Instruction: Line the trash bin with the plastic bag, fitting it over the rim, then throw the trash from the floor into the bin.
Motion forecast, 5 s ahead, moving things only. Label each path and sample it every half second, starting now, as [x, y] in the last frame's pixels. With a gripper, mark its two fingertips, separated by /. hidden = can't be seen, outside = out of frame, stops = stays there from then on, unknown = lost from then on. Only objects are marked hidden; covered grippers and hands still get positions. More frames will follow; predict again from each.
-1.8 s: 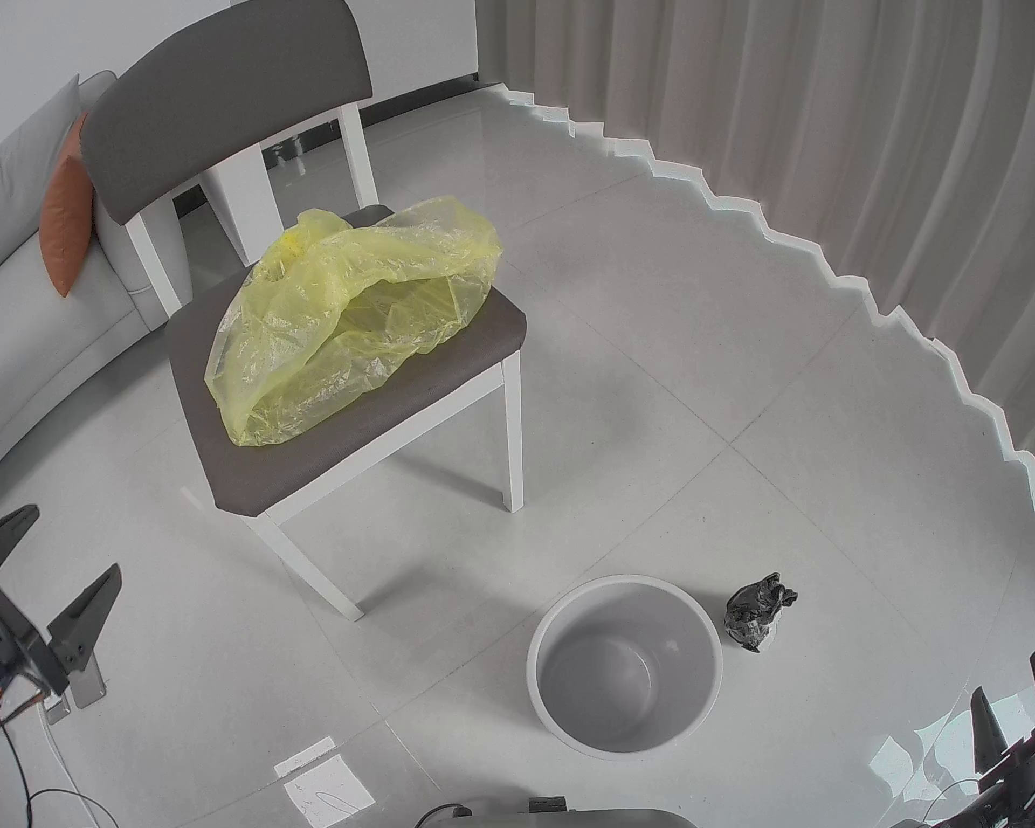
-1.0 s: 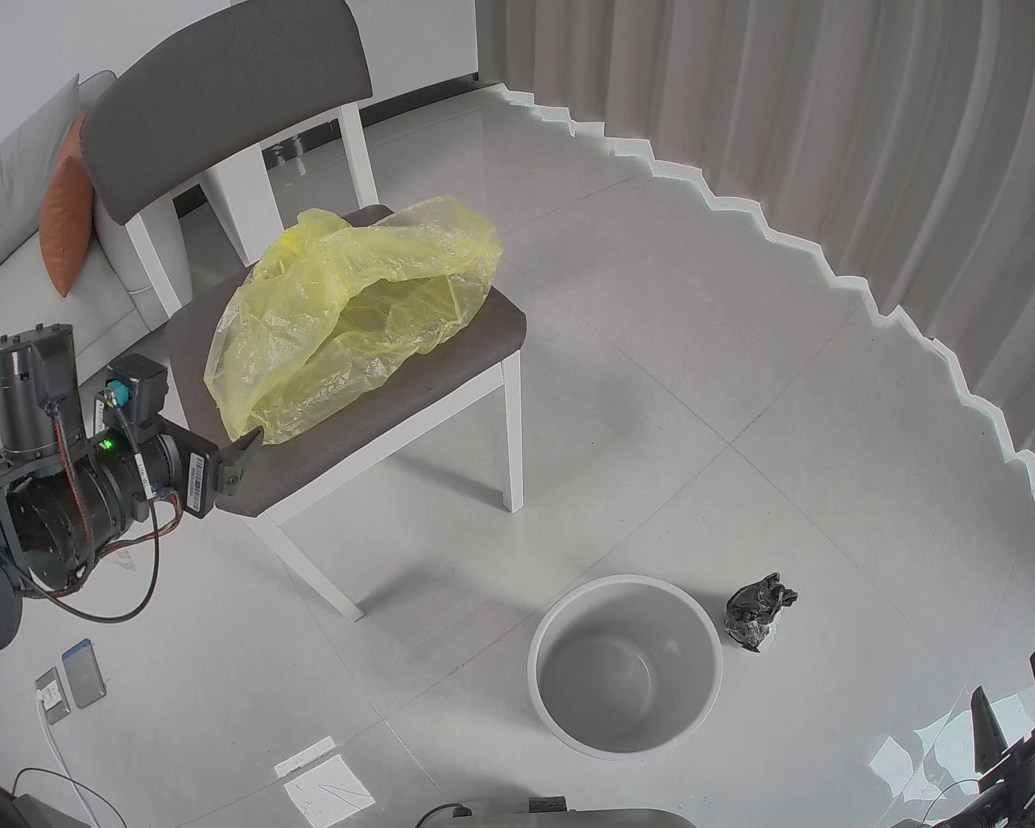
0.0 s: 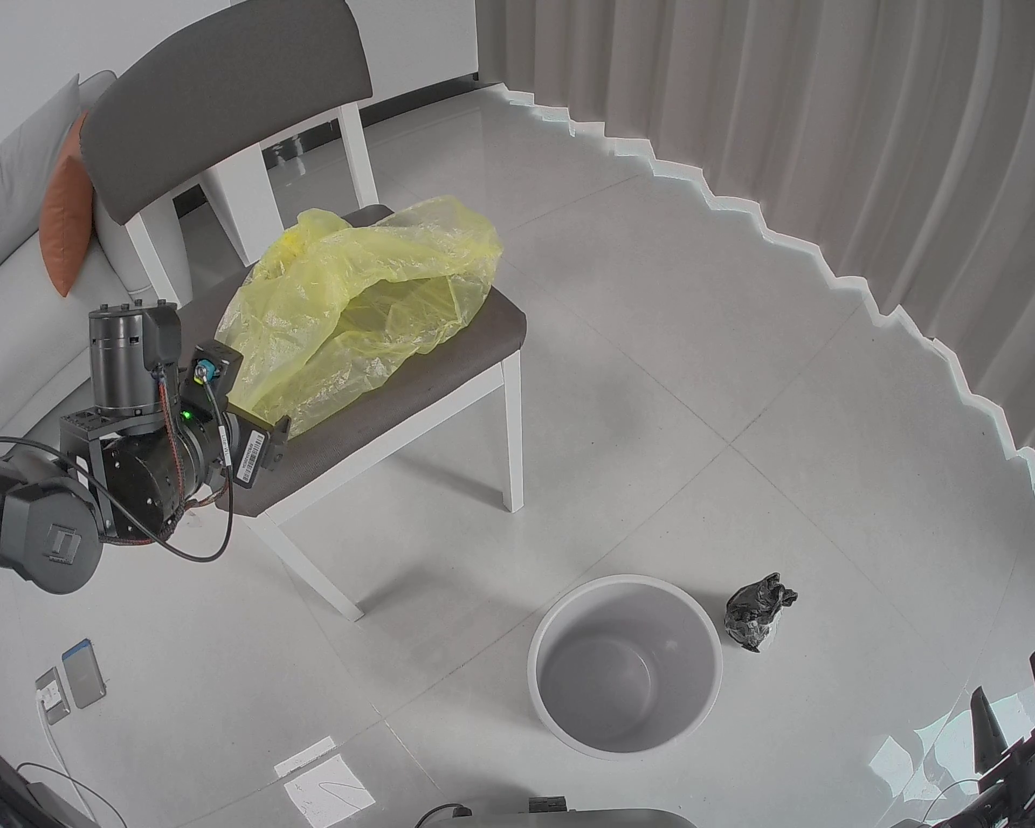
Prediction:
yellow plastic bag: [346, 312] [347, 312] [348, 312] [347, 311] [348, 309] [366, 303] [425, 299] [489, 308] [552, 349] [580, 383] [569, 374]
robot's left gripper: [200, 380]/[284, 427] [204, 368]/[284, 409] [193, 364]/[271, 401] [187, 372]/[264, 406] [226, 385]/[232, 388] [259, 330]/[264, 333] [340, 269]/[344, 274] [381, 265]/[385, 273] [408, 210]/[413, 221] [421, 200]/[426, 212] [413, 177]/[418, 188]
robot's right gripper: [982, 687]/[1034, 656] [982, 687]/[1034, 656] [982, 687]/[1034, 656] [982, 687]/[1034, 656] [980, 689]/[1033, 656] outside outside [1008, 427]/outside [941, 431]/[967, 402] [900, 351]/[931, 337] [874, 452]/[901, 411]

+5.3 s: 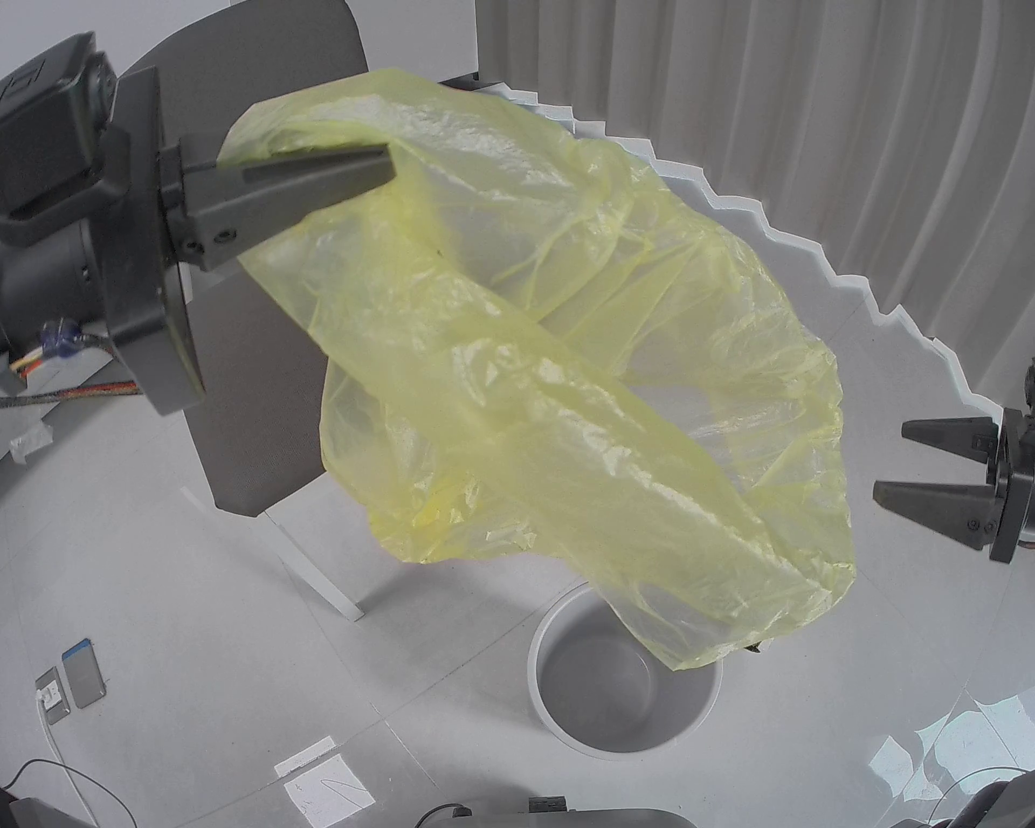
yellow plastic bag: [563, 361] [553, 370] [554, 350] [575, 366] [615, 442] [631, 539] [643, 622] [638, 651] [634, 681] [621, 693] [623, 679]
robot's left gripper: [394, 152]/[398, 163] [380, 138]/[385, 147] [397, 134]/[402, 143] [414, 164]/[419, 173] [483, 374]/[489, 383] [441, 556]/[447, 561] [484, 635]/[489, 638] [506, 681]/[511, 684] [509, 711]/[513, 714] [491, 733]/[495, 736] [506, 713]/[510, 716]
robot's right gripper: [880, 483]/[906, 429] [805, 429]/[843, 389] [756, 473]/[800, 424] [778, 465]/[780, 462] [818, 507]/[820, 504] [839, 574]/[841, 571] [813, 599]/[816, 596] [781, 618]/[784, 615] [755, 633]/[757, 631] [738, 643]/[740, 641] [729, 629]/[732, 627]

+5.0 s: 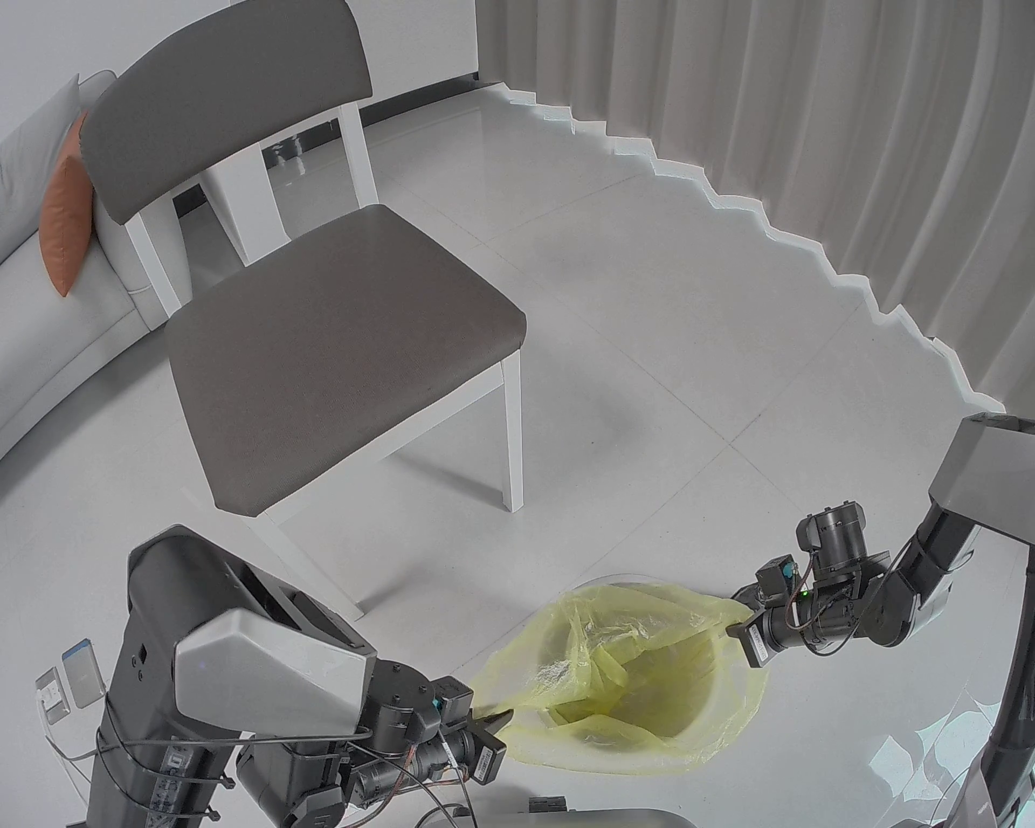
yellow plastic bag: [623, 679] [621, 666] [623, 654] [619, 654] [615, 676] [617, 682] [622, 679] [620, 673] [614, 678] [613, 674] [613, 669]
robot's left gripper: [506, 713]/[510, 716] [507, 696]/[511, 698] [508, 669]/[512, 671] [494, 686]/[498, 688] [484, 716]/[487, 718] [490, 715]/[494, 718] [509, 693]/[512, 695] [461, 670]/[531, 710] [435, 670]/[508, 713] [436, 658]/[510, 703] [432, 650]/[508, 694]
robot's right gripper: [729, 629]/[732, 627] [731, 612]/[734, 610] [729, 583]/[731, 581] [724, 608]/[726, 606] [725, 636]/[728, 634] [713, 645]/[760, 605] [742, 613]/[794, 568] [724, 608]/[776, 558] [689, 631]/[733, 566] [666, 629]/[708, 564] [678, 582]/[680, 579]

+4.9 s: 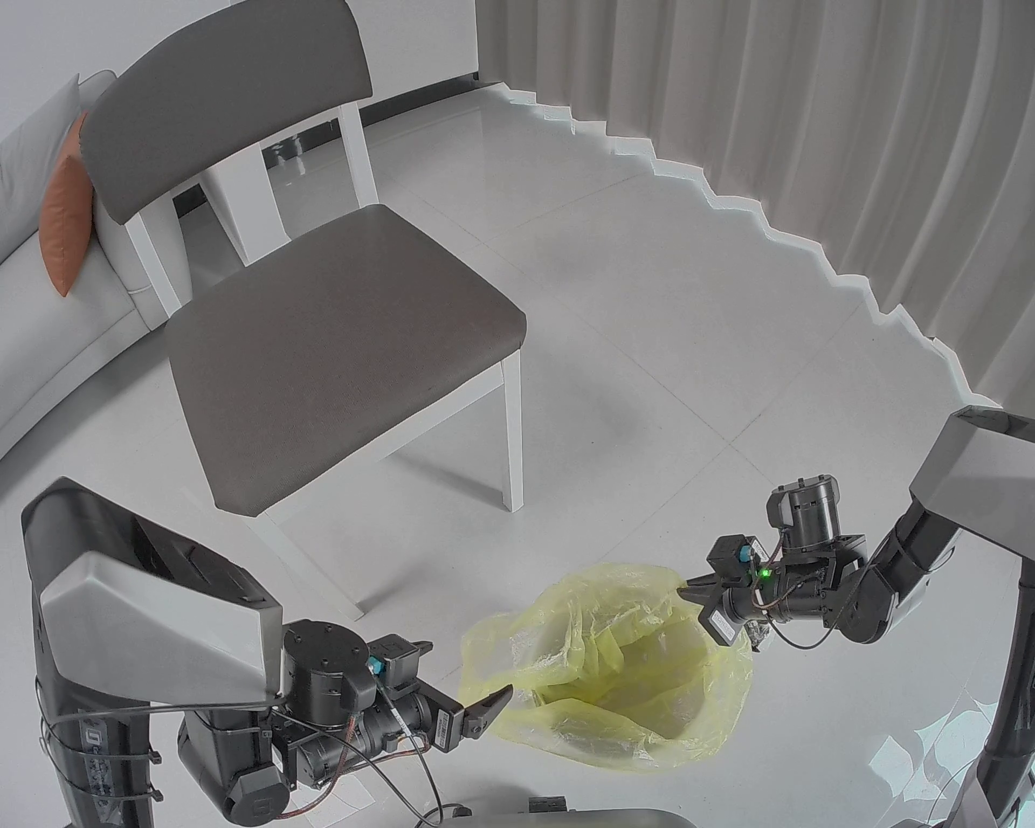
robot's left gripper: [433, 651]/[508, 695] [434, 651]/[510, 695] [434, 653]/[509, 698] [433, 655]/[509, 698] [436, 656]/[511, 692] [431, 643]/[503, 668] [445, 652]/[503, 672] [486, 673]/[490, 675] [488, 676]/[492, 678] [486, 679]/[489, 680] [481, 685]/[484, 686]
robot's right gripper: [680, 590]/[682, 587] [672, 552]/[675, 549] [670, 537]/[672, 534] [665, 566]/[667, 564] [663, 600]/[690, 563] [694, 591]/[739, 536] [728, 584]/[774, 532] [718, 604]/[764, 556] [715, 608]/[733, 589] [719, 608]/[721, 606] [707, 610]/[709, 608]

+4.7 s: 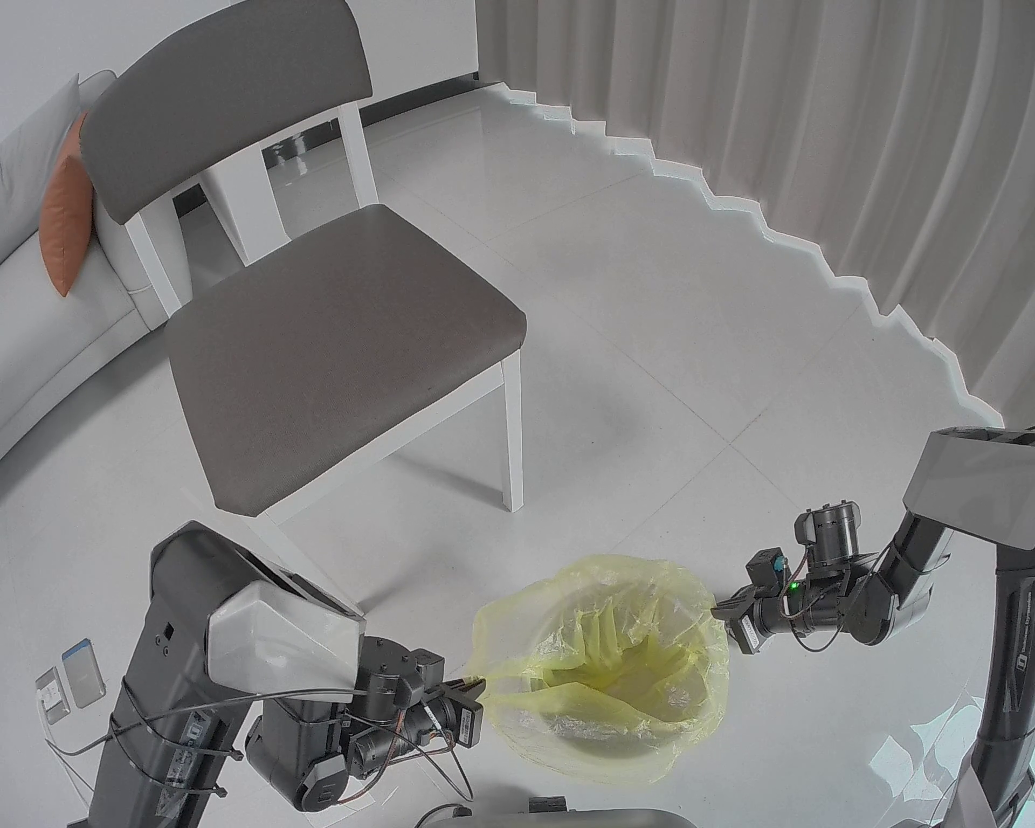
robot's left gripper: [481, 685]/[484, 687] [480, 689]/[484, 691] [478, 704]/[481, 706] [501, 680]/[504, 682] [507, 671]/[510, 673] [476, 687]/[479, 690] [459, 674]/[493, 701] [422, 674]/[479, 720] [407, 681]/[466, 726] [376, 683]/[437, 728] [361, 677]/[424, 718]
robot's right gripper: [714, 610]/[716, 608] [704, 616]/[706, 615] [703, 626]/[705, 624] [710, 624]/[712, 622] [711, 614]/[713, 612] [715, 612]/[717, 611] [718, 613]/[720, 612] [721, 621]/[726, 617] [723, 638]/[768, 598] [715, 628]/[759, 579] [671, 639]/[714, 577]

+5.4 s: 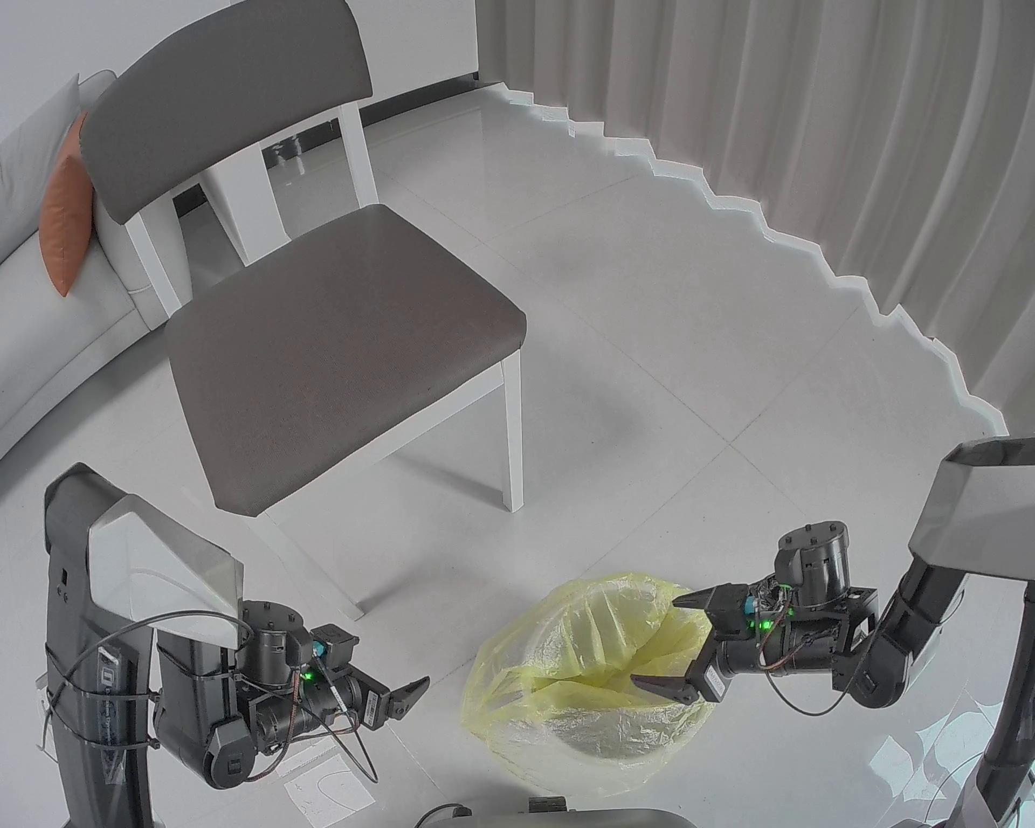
robot's left gripper: [360, 645]/[426, 686] [373, 607]/[440, 647] [365, 601]/[433, 641] [363, 603]/[432, 644] [365, 606]/[434, 647] [365, 604]/[434, 646] [369, 596]/[439, 640] [371, 587]/[443, 633] [381, 585]/[454, 633] [396, 586]/[470, 636] [395, 576]/[471, 625]
robot's right gripper: [634, 675]/[675, 604] [608, 734]/[642, 660] [605, 739]/[638, 668] [623, 727]/[625, 722] [620, 761]/[621, 758] [627, 791]/[628, 788] [630, 798]/[631, 793] outside/[652, 766] [649, 813]/[679, 737] [684, 717]/[728, 652] [724, 621]/[773, 577]

